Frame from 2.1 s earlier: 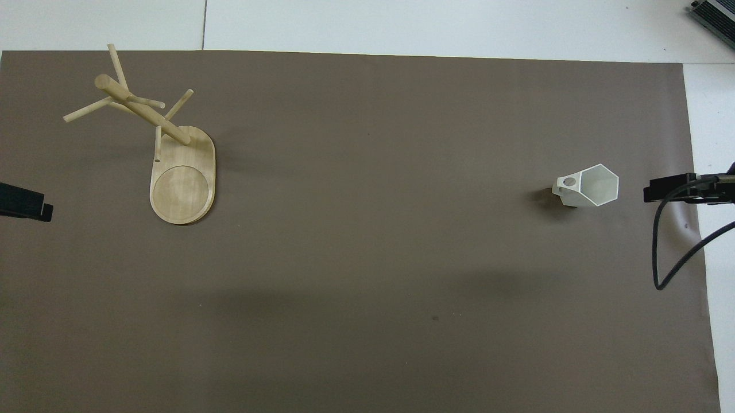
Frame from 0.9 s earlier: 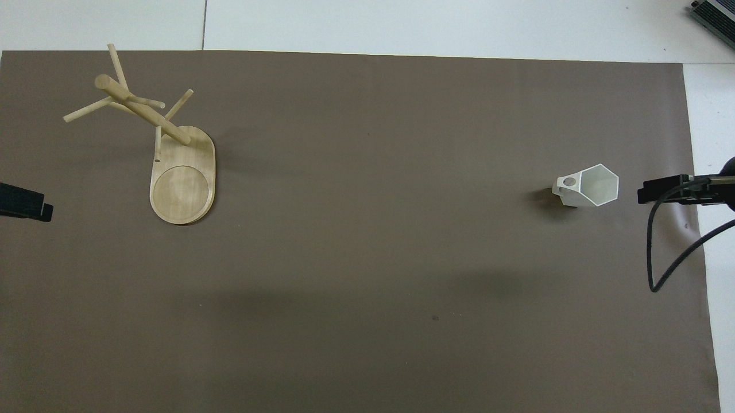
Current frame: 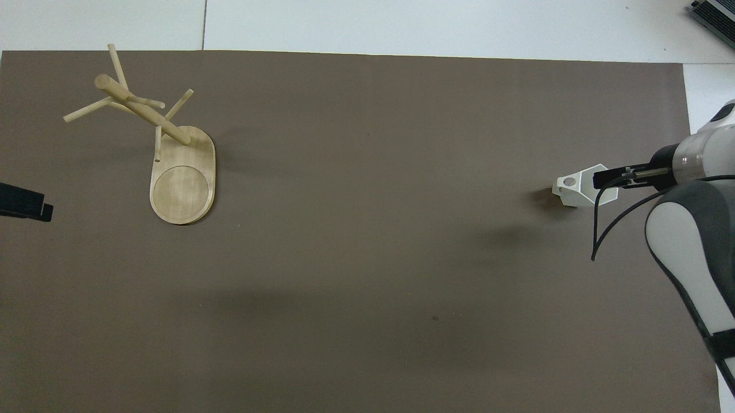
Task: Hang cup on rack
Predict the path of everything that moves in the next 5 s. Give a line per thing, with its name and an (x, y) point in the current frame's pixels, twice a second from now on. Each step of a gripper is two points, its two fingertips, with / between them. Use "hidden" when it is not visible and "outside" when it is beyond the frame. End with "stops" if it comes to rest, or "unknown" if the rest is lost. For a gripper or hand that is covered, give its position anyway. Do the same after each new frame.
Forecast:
white hexagonal cup: (587, 186) (587, 186) (587, 186) (587, 186) (587, 186) (585, 186) (578, 186) (564, 175) (498, 157) (419, 141) (330, 130)
left gripper: (52, 212)/(49, 215) (52, 212)/(49, 215) (52, 212)/(49, 215) (52, 212)/(49, 215) (52, 212)/(49, 215) (52, 212)/(49, 215) (53, 212)/(50, 215) (57, 213)/(55, 216) (61, 217)/(58, 220) (102, 219)/(99, 225) (116, 197)/(147, 234)
right gripper: (594, 180)/(597, 185) (604, 179)/(605, 185) (592, 182)/(600, 188) (590, 184)/(599, 189) (594, 184)/(602, 189) (600, 183)/(603, 188) (593, 179)/(596, 183) (582, 168)/(586, 172) (518, 153)/(522, 156) (441, 140)/(446, 142) (358, 132)/(363, 135)

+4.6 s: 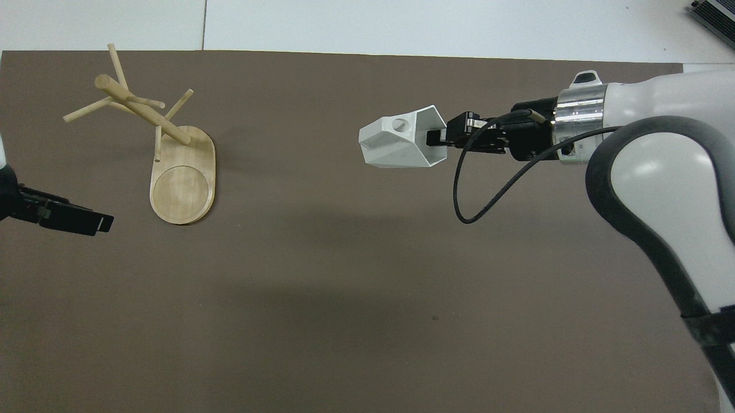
white hexagonal cup: (403, 138) (313, 128) (250, 168) (250, 199) (250, 202) (265, 188) (269, 185) (269, 182) (272, 178) stops
left gripper: (113, 219)/(109, 226) (117, 193)/(156, 236) (131, 186)/(153, 245) (160, 180)/(171, 238) (179, 180)/(185, 238) (207, 174)/(214, 234) (230, 171)/(239, 233) (248, 167)/(264, 229) (254, 164)/(273, 225) (254, 164)/(274, 218) (254, 165)/(274, 215)
right gripper: (426, 138)/(431, 140) (343, 131)/(348, 133) (282, 168)/(287, 170) (279, 195)/(284, 197) (279, 197)/(284, 200) (293, 185)/(298, 187) (296, 182)/(301, 185) (296, 180)/(301, 182) (300, 177)/(304, 179) stops

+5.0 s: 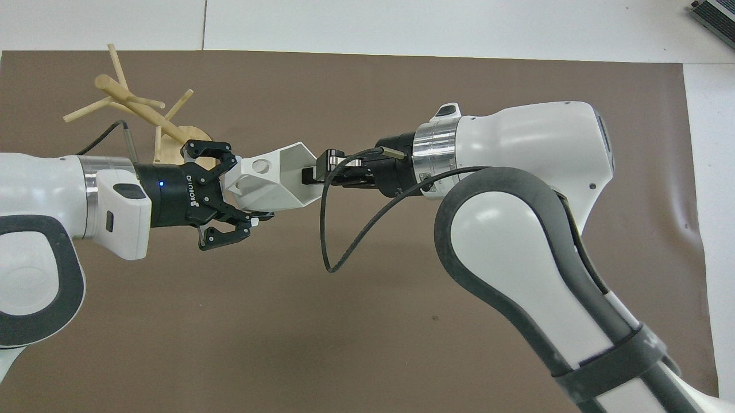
white hexagonal cup: (273, 178) (266, 178) (250, 170) (226, 153) (217, 144) (218, 142) (213, 136) (203, 126) (194, 116) (188, 111) (180, 109)
left gripper: (254, 165)/(274, 215) (245, 167)/(266, 215) (227, 162)/(252, 209) (202, 152)/(232, 192) (194, 151)/(228, 183) (198, 152)/(230, 179) (195, 149)/(226, 171) (188, 144)/(220, 162) (180, 136)/(212, 152) (180, 134)/(209, 146) (177, 133)/(203, 143)
right gripper: (302, 176)/(307, 178) (297, 170)/(302, 174) (300, 163)/(305, 168) (346, 149)/(352, 153) (458, 128)/(462, 132) (550, 136)/(554, 140) (594, 159)/(597, 162) (616, 169)/(620, 172) (628, 182)/(631, 185) stops

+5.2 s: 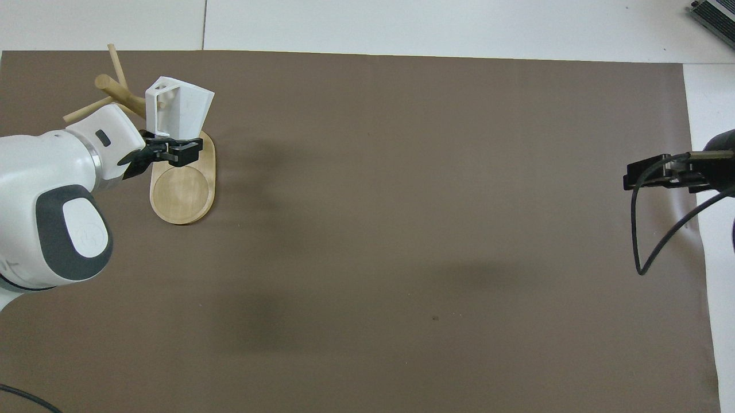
white hexagonal cup: (179, 109) (176, 111) (169, 111) stops
left gripper: (177, 133)/(203, 143) (179, 134)/(204, 143) (177, 134)/(200, 142) (176, 133)/(197, 140) (178, 131)/(198, 137) (177, 132)/(195, 137) (180, 133)/(194, 138) (163, 135)/(172, 138) (139, 160)/(145, 163) (121, 173)/(125, 175) (103, 168)/(105, 170)

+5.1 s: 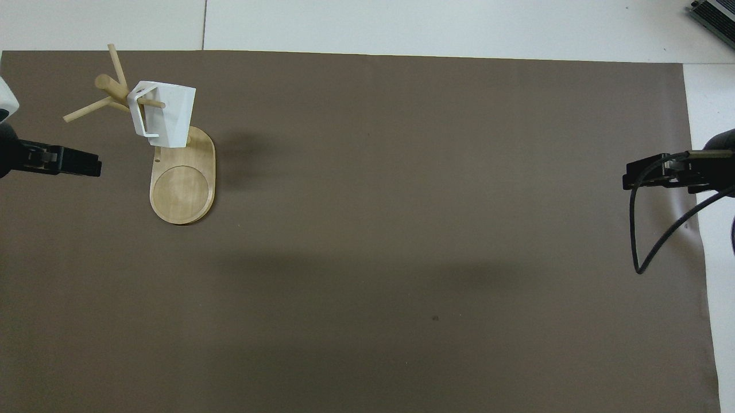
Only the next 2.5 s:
left gripper: (99, 166)/(101, 169) (97, 169)/(99, 172) (96, 175)/(97, 178) (86, 184)/(87, 188) (80, 186)/(81, 190) (79, 187)/(80, 190)

